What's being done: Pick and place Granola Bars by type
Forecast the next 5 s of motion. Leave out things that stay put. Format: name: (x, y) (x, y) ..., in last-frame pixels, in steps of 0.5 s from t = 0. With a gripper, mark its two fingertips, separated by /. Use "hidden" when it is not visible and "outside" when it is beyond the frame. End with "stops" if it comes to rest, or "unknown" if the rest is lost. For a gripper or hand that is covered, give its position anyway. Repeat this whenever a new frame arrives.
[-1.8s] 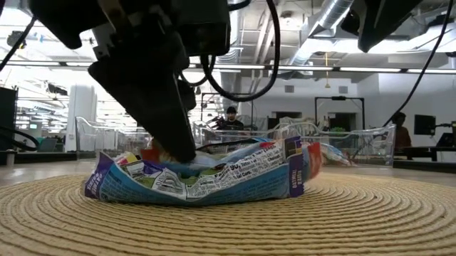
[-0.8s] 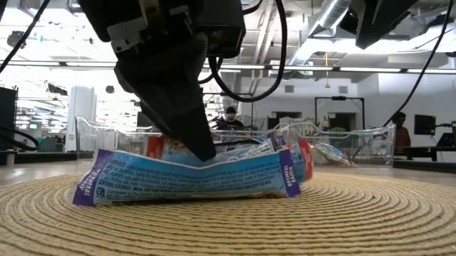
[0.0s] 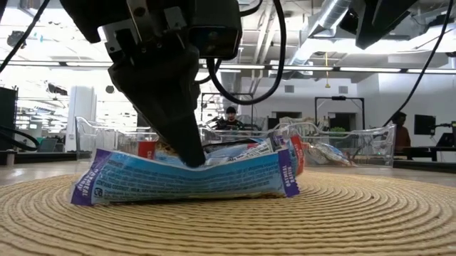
blue granola bar with red ends: (219, 158) (217, 157) (217, 84) (223, 36) (251, 10) hidden hidden (281, 7) (290, 56) (308, 93) (320, 109)
robot's left gripper: (195, 167)/(194, 165) (195, 163)/(195, 163) (214, 64)/(214, 64) (202, 34)/(202, 34) (244, 2)/(244, 2) outside outside outside outside outside outside
robot's right gripper: (378, 31)/(362, 48) (341, 13)/(334, 35) (297, 36)/(302, 54) (307, 37)/(312, 50) (308, 9)/(310, 26) outside/(292, 8) outside outside (285, 35)/(285, 38) (307, 77)/(310, 78) (315, 87)/(320, 88)

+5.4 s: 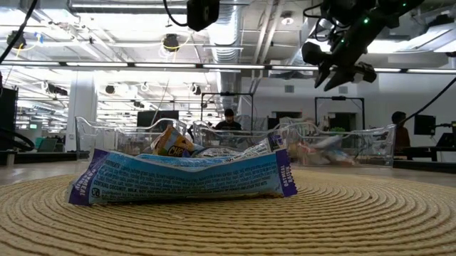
blue granola bar with purple ends: (194, 165) (194, 165) (194, 165) (194, 165) (195, 166) (199, 162) (218, 83) (224, 59) (223, 76) (222, 94) hidden
robot's left gripper: outside outside (165, 54)/(160, 28) (161, 157)/(154, 154) (162, 175)/(157, 176) (159, 175)/(159, 175) (204, 85)/(204, 84) (221, 62)/(221, 62) (213, 84)/(213, 84) (219, 97)/(220, 97) (221, 108)/(226, 105)
robot's right gripper: (315, 87)/(323, 89) (297, 80)/(303, 86) (316, 47)/(317, 59) (324, 38)/(326, 51) (325, 37)/(326, 51) (325, 37)/(326, 51) (316, 22)/(317, 37) (295, 42)/(300, 51) (289, 59)/(295, 64) (291, 64)/(297, 68) (290, 64)/(296, 68)

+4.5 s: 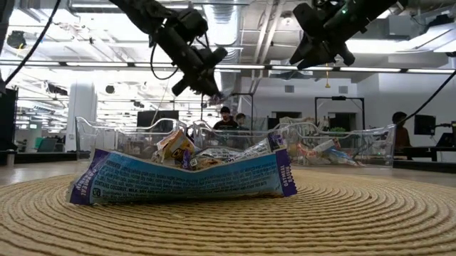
blue granola bar with purple ends: (221, 159) (221, 159) (221, 159) (221, 159) (221, 159) (221, 159) (221, 159) (223, 159) (228, 155) (240, 136) (247, 105)
orange and blue Chewy granola bar: (177, 150) (177, 150) (177, 150) (177, 150) (177, 150) (177, 150) (177, 150) (176, 153) (176, 155) (180, 156) (182, 159)
robot's left gripper: (219, 97)/(220, 97) (221, 108)/(226, 105) (236, 87)/(240, 82) (236, 60)/(238, 51) (222, 75)/(223, 66) (226, 113)/(229, 106) (226, 150)/(229, 143) (213, 182)/(216, 180) (221, 173)/(224, 173) (247, 140)/(249, 139) (238, 103)/(239, 104)
robot's right gripper: (291, 64)/(297, 68) (290, 64)/(296, 68) (288, 62)/(293, 67) (292, 53)/(295, 59) (309, 43)/(309, 52) (323, 48)/(322, 57) (328, 54)/(326, 62) (329, 55)/(327, 63) (329, 55)/(327, 63) (319, 36)/(318, 48) (295, 47)/(297, 55)

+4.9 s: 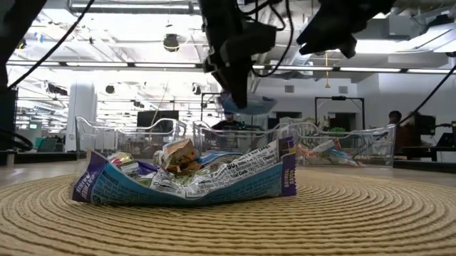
robot's left gripper: (240, 107)/(242, 107) (233, 102)/(234, 102) (228, 106)/(230, 106) (234, 97)/(237, 93) (212, 47)/(212, 41) (183, 28)/(182, 17) (121, 66)/(115, 51) (124, 106)/(117, 90) (141, 144)/(127, 118) (133, 184)/(111, 167) (127, 190)/(113, 182)
robot's right gripper: (299, 44)/(301, 52) (285, 48)/(289, 53) (285, 53)/(290, 58) (286, 51)/(289, 57) (298, 37)/(298, 45) (330, 10)/(321, 23) (342, 18)/(331, 33) (342, 16)/(331, 32) (336, 23)/(327, 38) (335, 28)/(326, 42) (333, 30)/(325, 43)

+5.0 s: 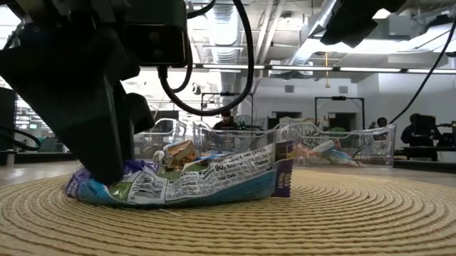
blue oatmeal raisin granola bar: (182, 181) (207, 126) (228, 79) (228, 80) (231, 112) (231, 143) (229, 152) stops
orange and white granola bar: (161, 164) (161, 164) (161, 164) (161, 164) (161, 164) (161, 164) (161, 164) (161, 164) (161, 164) (173, 165) (177, 165)
orange and blue Chewy granola bar: (182, 159) (182, 159) (182, 159) (182, 159) (182, 159) (182, 159) (182, 159) (182, 159) (182, 159) (199, 162) (204, 164)
orange, blue and white granola bar: (237, 165) (237, 165) (237, 165) (237, 165) (237, 165) (237, 165) (237, 165) (237, 165) (237, 165) (248, 166) (252, 166)
round woven placemat: (228, 213) (228, 213) (228, 213) (228, 213) (228, 213) (228, 213) (228, 213) (228, 213) (228, 213) (237, 214) (239, 214)
robot's left gripper: (127, 190)/(113, 182) (136, 168)/(134, 165) (206, 74)/(207, 72) (220, 78)/(221, 77) (221, 104)/(223, 103) (220, 108)/(225, 105) (203, 82)/(208, 75) (164, 96)/(173, 87) (149, 136)/(164, 125) (149, 163)/(173, 148) (163, 158)/(190, 139)
robot's right gripper: (333, 30)/(325, 43) (331, 27)/(323, 41) (290, 18)/(291, 28) (275, 39)/(279, 44) (278, 55)/(284, 58) (278, 56)/(283, 59) (276, 48)/(280, 53) (285, 43)/(287, 48) (288, 38)/(291, 46) (289, 40)/(292, 47) (291, 41)/(293, 48)

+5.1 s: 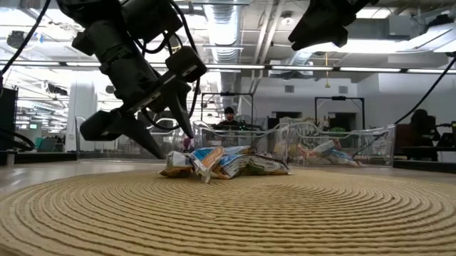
orange and white granola bar: (177, 165) (179, 165) (180, 166) (177, 163) (174, 147) (158, 114) (145, 102) (142, 129) (148, 153) stops
orange, blue and white granola bar: (252, 166) (259, 166) (265, 166) (263, 166) stops
round woven placemat: (239, 214) (245, 214) (249, 215) (246, 215) stops
robot's left gripper: (164, 158)/(191, 139) (170, 172)/(198, 154) (180, 175)/(192, 168) (183, 173)/(189, 169) (184, 151)/(188, 148) (170, 102)/(173, 100) (144, 98)/(146, 97) (139, 102)/(147, 99) (174, 77)/(181, 68) (173, 83)/(190, 67) (188, 143)/(213, 128)
robot's right gripper: (291, 41)/(293, 48) (289, 44)/(292, 50) (290, 44)/(292, 51) (297, 14)/(293, 27) (300, 8)/(295, 23) (277, 16)/(277, 26) (265, 28)/(268, 33) (266, 33)/(269, 38) (271, 40)/(274, 45) (297, 31)/(295, 39) (309, 25)/(304, 33)

